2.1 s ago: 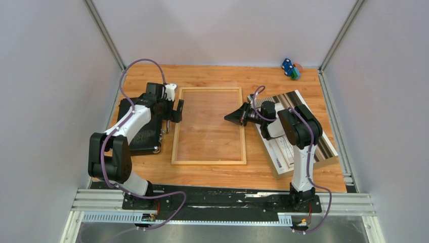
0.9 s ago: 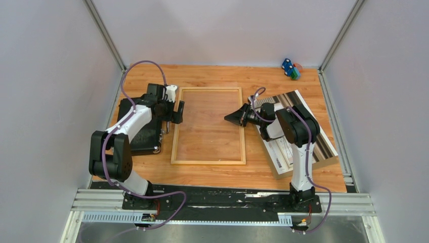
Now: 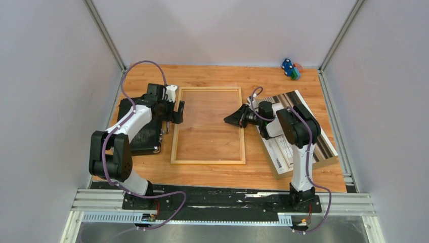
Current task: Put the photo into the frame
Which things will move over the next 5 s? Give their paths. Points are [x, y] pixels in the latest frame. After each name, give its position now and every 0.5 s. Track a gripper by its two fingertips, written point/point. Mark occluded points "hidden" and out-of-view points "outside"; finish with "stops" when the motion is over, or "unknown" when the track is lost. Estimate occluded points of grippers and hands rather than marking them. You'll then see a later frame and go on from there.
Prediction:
robot's left gripper: [166, 117]/[182, 121] [167, 109]/[183, 113] [170, 104]/[185, 108] [172, 105]/[188, 109] [177, 106]/[192, 110] [189, 108]/[203, 111] [204, 111]/[217, 114] [210, 115]/[222, 116] stops
robot's right gripper: [224, 118]/[225, 120] [223, 119]/[225, 121] [224, 118]/[226, 121] [224, 120]/[226, 122] [223, 120]/[226, 122] [223, 120]/[227, 122] [223, 120]/[227, 122] [223, 120]/[227, 122] [223, 118]/[229, 121] [224, 117]/[231, 120] [229, 113]/[236, 116]

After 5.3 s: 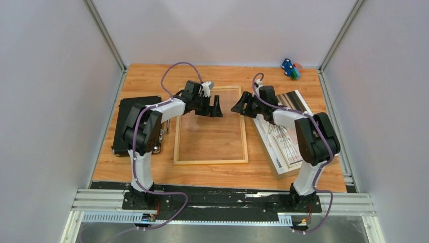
wooden picture frame: [210, 124] [210, 124] [210, 124] [210, 124] [210, 124] [210, 124] [210, 124] [210, 124] [207, 122] [205, 119] [204, 118]
clear pane: [210, 124] [210, 124] [210, 124] [210, 124] [210, 124] [210, 124] [210, 124] [210, 124] [207, 122] [205, 119] [204, 118]
robot's left gripper: [210, 114]/[223, 116] [210, 115]/[222, 116] [210, 114]/[223, 116] [201, 97]/[214, 104] [177, 103]/[192, 114] [172, 107]/[187, 120] [176, 109]/[190, 121] [175, 109]/[189, 122] [173, 110]/[187, 122] [179, 108]/[192, 120] [206, 108]/[219, 117]
robot's right gripper: [232, 109]/[240, 112] [237, 105]/[246, 107] [241, 102]/[251, 102] [248, 104]/[258, 100] [244, 122]/[255, 117] [255, 130]/[269, 122] [250, 150]/[258, 139] [245, 169]/[248, 156] [238, 159]/[241, 151] [236, 151]/[243, 139] [271, 123]/[286, 117]

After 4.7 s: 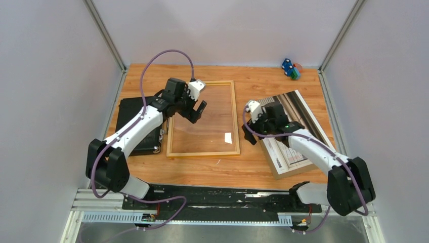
robot's left gripper: [187, 106]/[201, 117] [219, 111]/[232, 119] [243, 126]/[256, 131] [251, 134]/[264, 138] [253, 133]/[266, 140] [252, 132]/[265, 139] [260, 129]/[272, 136] [262, 133]/[274, 140] stops
robot's right gripper: [245, 137]/[255, 126] [290, 119]/[305, 117] [309, 119]/[324, 120] [312, 123]/[325, 124] [310, 123]/[321, 124] [309, 124]/[321, 124] [309, 123]/[320, 124] [309, 123]/[320, 124] [309, 123]/[319, 124] [311, 124]/[315, 124] [312, 122]/[316, 121]

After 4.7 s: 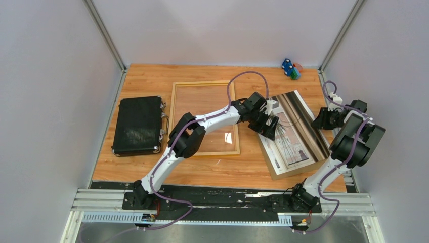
robot's right gripper: [311, 124]/[315, 124] [312, 121]/[316, 121] [310, 123]/[316, 122] [309, 122]/[316, 121] [307, 123]/[315, 121] [301, 123]/[309, 120] [302, 122]/[310, 120] [299, 123]/[307, 120] [292, 124]/[299, 120] [283, 130]/[290, 126] [285, 131]/[290, 129]

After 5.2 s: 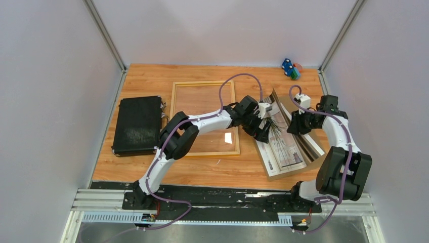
photo print with white back: [285, 133] [284, 124] [283, 116] [278, 109] [259, 108] [245, 106] [239, 108] [237, 110] [236, 110] [235, 109] [233, 109]
robot's left gripper: [257, 134]/[268, 142] [256, 133]/[267, 141] [249, 124]/[261, 131] [239, 96]/[252, 105] [223, 83]/[238, 85] [219, 95]/[231, 86] [218, 102]/[228, 90] [218, 109]/[226, 99] [220, 105]/[224, 99] [222, 101]/[223, 100] [221, 100]/[221, 100]
robot's right gripper: [287, 131]/[290, 129] [294, 124]/[294, 124] [296, 112]/[296, 112] [283, 102]/[283, 101] [256, 99]/[257, 99] [239, 104]/[240, 103] [227, 111]/[227, 111] [222, 113]/[222, 112] [222, 113]/[223, 112] [218, 116]/[225, 110] [215, 116]/[228, 104]

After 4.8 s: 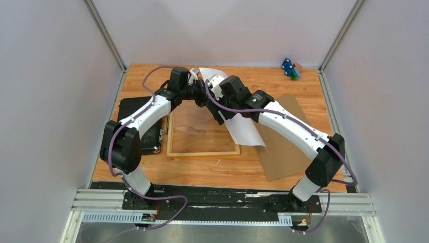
photo print with white back: [233, 108] [232, 109] [223, 94] [213, 103] [202, 118] [203, 117] stops
robot's left gripper: [221, 100]/[221, 100] [220, 98]/[220, 98] [221, 87]/[221, 87] [193, 98]/[193, 98] [182, 112]/[182, 112] [182, 110]/[182, 110] [186, 109]/[186, 109] [186, 109]/[186, 109] [186, 112]/[186, 112] [186, 110]/[186, 110] [186, 109]/[186, 109]
robot's right gripper: [216, 118]/[228, 107] [216, 108]/[231, 95] [245, 90]/[264, 82] [246, 99]/[264, 91] [245, 100]/[262, 93] stops

